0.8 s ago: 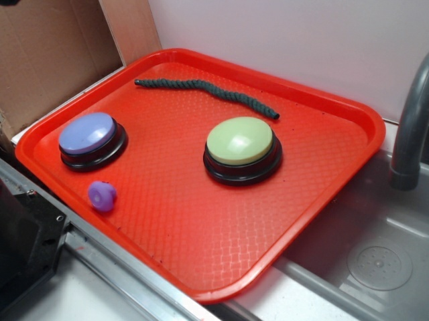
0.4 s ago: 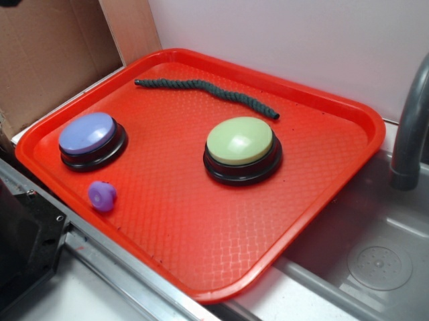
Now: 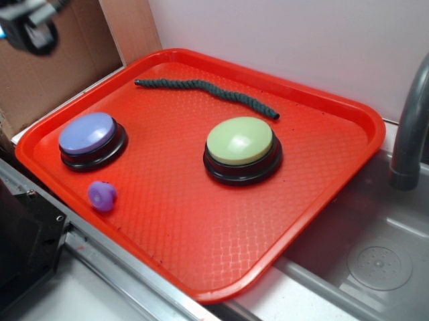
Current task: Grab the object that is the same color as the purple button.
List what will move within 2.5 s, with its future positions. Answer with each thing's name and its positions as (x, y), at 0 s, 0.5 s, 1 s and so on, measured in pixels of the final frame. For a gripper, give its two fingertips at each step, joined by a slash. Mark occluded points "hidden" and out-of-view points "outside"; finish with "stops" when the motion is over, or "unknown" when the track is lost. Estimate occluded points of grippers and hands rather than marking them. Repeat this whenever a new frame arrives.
small purple rubber duck: (102, 196) (102, 196) (101, 196) (99, 195) (93, 193) (86, 155)
robot's right gripper: (7, 33)/(45, 43) (64, 122)/(100, 141) (81, 175)/(116, 202) (86, 188)/(120, 215) (83, 190)/(108, 208) (74, 143)/(101, 157)

